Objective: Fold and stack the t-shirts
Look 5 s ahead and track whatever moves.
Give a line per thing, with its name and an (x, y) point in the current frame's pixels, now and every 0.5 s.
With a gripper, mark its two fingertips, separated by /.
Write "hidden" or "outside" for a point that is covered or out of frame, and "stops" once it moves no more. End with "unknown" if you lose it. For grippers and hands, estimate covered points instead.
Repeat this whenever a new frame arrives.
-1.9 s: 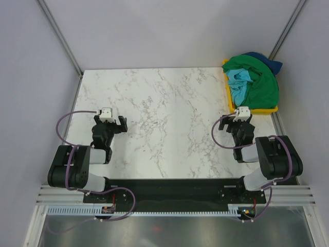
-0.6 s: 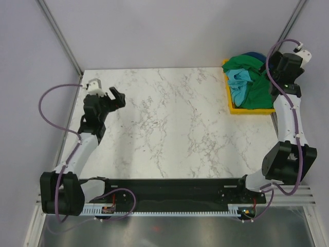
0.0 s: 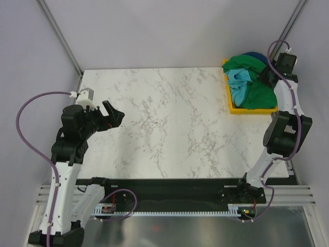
green t-shirt: (257, 82) (256, 81) (191, 64) (164, 132) (160, 132) (160, 132) (160, 132) (160, 132) (163, 129) (160, 126) (180, 143)
robot's left gripper: (107, 117)/(123, 114) (105, 129)/(121, 126) (103, 129)/(120, 126) (98, 130)/(115, 125) (105, 134)/(118, 127) (104, 145)/(115, 135) (105, 156)/(115, 145) (108, 155)/(114, 149) (111, 138)/(111, 138) (92, 111)/(92, 111) (58, 116)/(58, 116)
robot's right gripper: (259, 77)/(265, 82) (258, 70)/(258, 70) (240, 23)/(240, 23) (225, 121)/(240, 130) (210, 127)/(223, 133) (206, 127)/(213, 131) (207, 128)/(208, 128) (206, 128)/(206, 129) (208, 128)/(208, 128) (226, 96)/(226, 96) (302, 107)/(302, 107)

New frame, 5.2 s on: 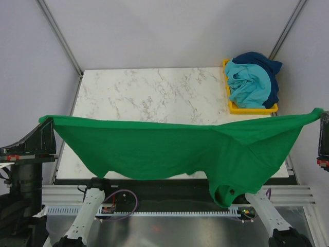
green t-shirt: (188, 149) (177, 136) (178, 112) (179, 112) (170, 110) (166, 110) stops
robot's left gripper: (49, 114)/(49, 114) (108, 83)/(108, 83) (111, 104)/(121, 99) (133, 129)/(142, 125) (121, 127)/(129, 122) (112, 120)/(122, 113) (109, 139)/(120, 130) (108, 152)/(117, 141) (109, 155)/(117, 145) (109, 149)/(115, 141) (111, 140)/(111, 140)
robot's right gripper: (327, 106)/(327, 106) (228, 52)/(228, 52) (205, 73)/(219, 78) (204, 107)/(216, 111) (192, 109)/(203, 114) (190, 107)/(204, 112) (202, 112)/(217, 116) (204, 127)/(218, 131) (204, 132)/(218, 136) (203, 133)/(217, 137) (205, 144)/(219, 150)

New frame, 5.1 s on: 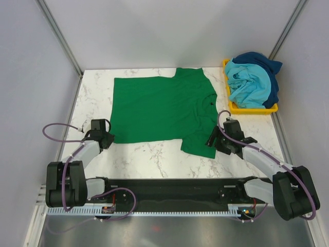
robot's left gripper: (111, 140)/(111, 140) (111, 140)/(111, 140) (109, 134)/(109, 134) (109, 131)/(109, 131) (110, 120)/(110, 120) (112, 116)/(112, 116) (109, 111)/(116, 104) (111, 136)/(118, 127) (111, 136)/(117, 128) (112, 128)/(112, 128) (105, 127)/(105, 127)
robot's right gripper: (206, 144)/(217, 149) (210, 153)/(210, 153) (215, 147)/(215, 147) (217, 137)/(217, 137) (211, 108)/(211, 108) (214, 94)/(214, 94) (211, 77)/(221, 84) (214, 118)/(224, 125) (214, 123)/(222, 128) (219, 125)/(219, 125) (222, 125)/(222, 125)

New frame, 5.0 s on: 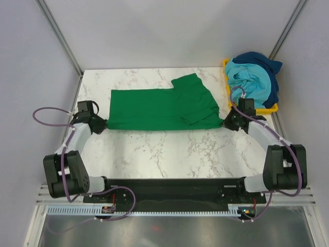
green t-shirt: (166, 107) (167, 119) (168, 124) stops
robot's left gripper: (105, 126)/(105, 126) (101, 145)/(106, 137) (94, 136)/(105, 122) (96, 136)/(108, 125) (98, 136)/(111, 125) (99, 136)/(111, 127) (98, 100)/(108, 94) (106, 106)/(114, 101) (108, 105)/(113, 101) (113, 103)/(113, 103) (114, 102)/(114, 102)
robot's right gripper: (222, 125)/(222, 125) (221, 140)/(229, 146) (216, 118)/(230, 126) (195, 78)/(209, 80) (193, 84)/(205, 85) (193, 83)/(193, 83) (192, 84)/(192, 84) (190, 85)/(190, 85) (190, 85)/(190, 85) (189, 85)/(189, 85) (191, 91)/(191, 91)

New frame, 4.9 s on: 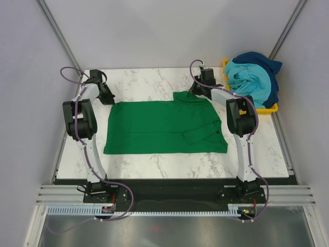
green t-shirt: (167, 126) (167, 125) (165, 130) (165, 135) (166, 135) (166, 135) (166, 128) (170, 122) stops
robot's left gripper: (115, 103)/(115, 103) (113, 103)/(113, 103) (107, 111)/(107, 111) (106, 115)/(106, 115) (95, 124)/(105, 116) (118, 125)/(128, 121) (127, 132)/(135, 128) (160, 159)/(169, 155) (154, 147)/(164, 143) (143, 155)/(153, 152) (141, 161)/(151, 158)
robot's right gripper: (190, 91)/(190, 91) (197, 91)/(197, 91) (207, 106)/(207, 106) (213, 124)/(213, 124) (213, 133)/(226, 138) (199, 134)/(212, 139) (191, 105)/(202, 110) (169, 77)/(177, 82) (163, 77)/(172, 80) (184, 69)/(198, 70) (195, 147)/(204, 149)

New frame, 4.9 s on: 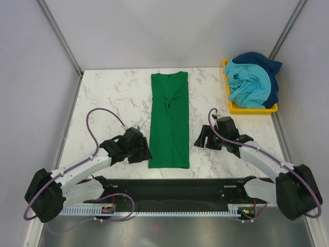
green t-shirt: (170, 120) (170, 120) (170, 120) (170, 121) (171, 122) (171, 115) (171, 109) (171, 106) stops
robot's left gripper: (141, 160)/(151, 157) (141, 164)/(150, 162) (144, 165)/(153, 163) (149, 164)/(154, 163) (150, 168)/(150, 168) (155, 151)/(155, 151) (151, 120)/(151, 120) (151, 108)/(151, 108) (146, 98)/(155, 95) (141, 124)/(150, 121) (146, 134)/(154, 131)
robot's right gripper: (195, 143)/(205, 145) (190, 164)/(197, 165) (188, 164)/(191, 165) (189, 165)/(189, 165) (194, 167)/(194, 167) (194, 153)/(194, 153) (194, 118)/(194, 118) (191, 108)/(191, 108) (185, 90)/(198, 93) (190, 124)/(202, 129) (186, 130)/(197, 134)

